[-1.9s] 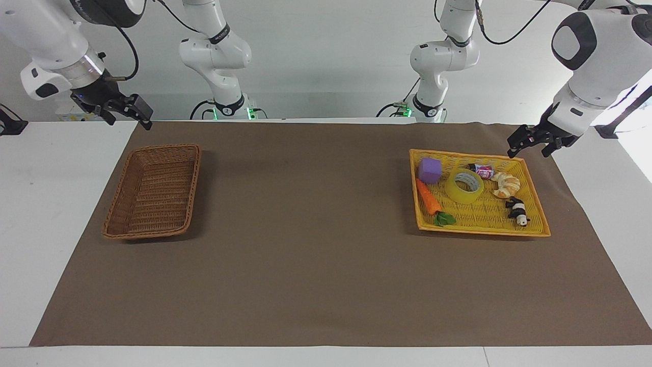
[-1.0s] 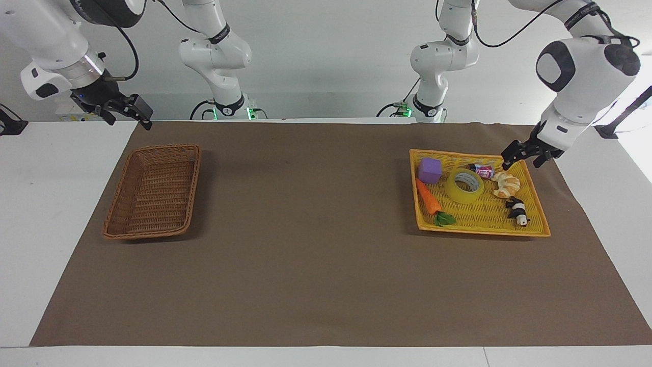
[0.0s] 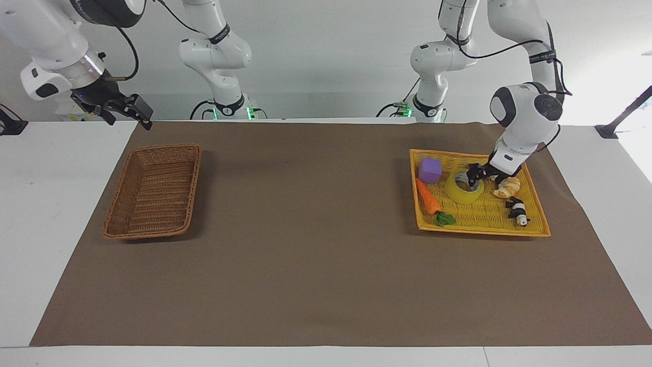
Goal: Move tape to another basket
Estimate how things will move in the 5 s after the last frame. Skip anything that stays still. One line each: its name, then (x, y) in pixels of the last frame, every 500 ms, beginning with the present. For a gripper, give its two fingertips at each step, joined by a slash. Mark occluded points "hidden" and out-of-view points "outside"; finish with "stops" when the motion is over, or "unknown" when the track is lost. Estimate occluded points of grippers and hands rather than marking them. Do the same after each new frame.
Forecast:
yellow tape roll: (465, 186) (465, 186) (465, 186) (471, 189) (442, 192) (398, 185) (374, 177) stops
robot's left gripper: (472, 185)/(497, 183) (468, 187)/(492, 185) (469, 192)/(485, 190) (477, 192)/(483, 191) (462, 198)/(468, 197) (399, 188)/(405, 187) (382, 182)/(388, 181) stops
robot's right gripper: (114, 122)/(148, 127) (114, 122)/(148, 127) (114, 122)/(148, 127) (114, 122)/(148, 127) (114, 122)/(148, 127) (114, 122)/(148, 127) (113, 122)/(147, 127) (154, 130)/(181, 119) (212, 149)/(226, 124) (286, 181)/(297, 161) (324, 183)/(335, 165)

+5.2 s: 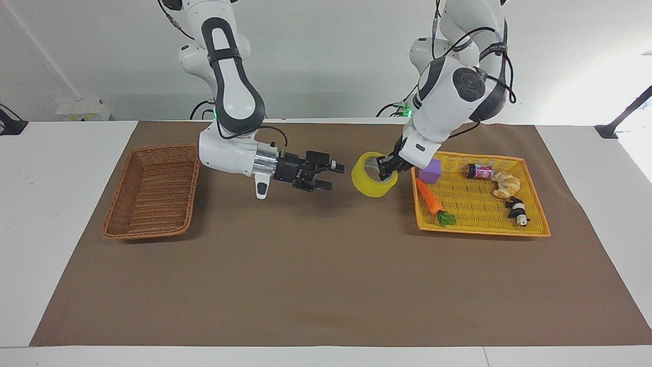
yellow tape roll: (375, 175) (375, 175) (375, 175) (375, 175) (374, 176) (373, 177) (350, 182) (239, 178) (160, 162) (162, 173) (166, 180)
robot's left gripper: (383, 178)/(389, 177) (383, 178)/(389, 177) (383, 179)/(389, 177) (383, 179)/(389, 177) (383, 179)/(389, 177) (382, 175)/(399, 172) (461, 163)/(483, 155) (526, 164)/(548, 155) stops
robot's right gripper: (332, 186)/(344, 170) (342, 182)/(354, 169) (352, 178)/(365, 165) (357, 176)/(371, 163) (363, 174)/(371, 167) (361, 176)/(370, 169) (341, 180)/(349, 173) (236, 178)/(240, 171) (152, 160)/(156, 152) (154, 172)/(159, 164) (159, 179)/(165, 171)

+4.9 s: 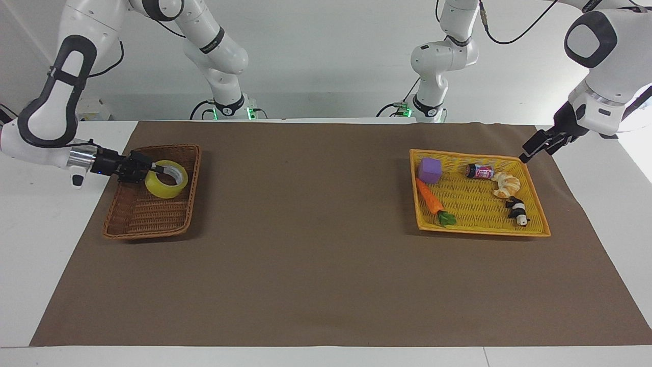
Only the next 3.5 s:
robot's left gripper: (525, 160)/(549, 152) (513, 154)/(543, 146) (515, 148)/(546, 141) (515, 156)/(545, 149) stops
robot's right gripper: (158, 178)/(164, 171) (159, 182)/(166, 173) (131, 183)/(147, 168) (115, 164)/(144, 151) (123, 126)/(159, 121) (106, 118)/(145, 115) (109, 120)/(147, 119) (110, 127)/(147, 126)

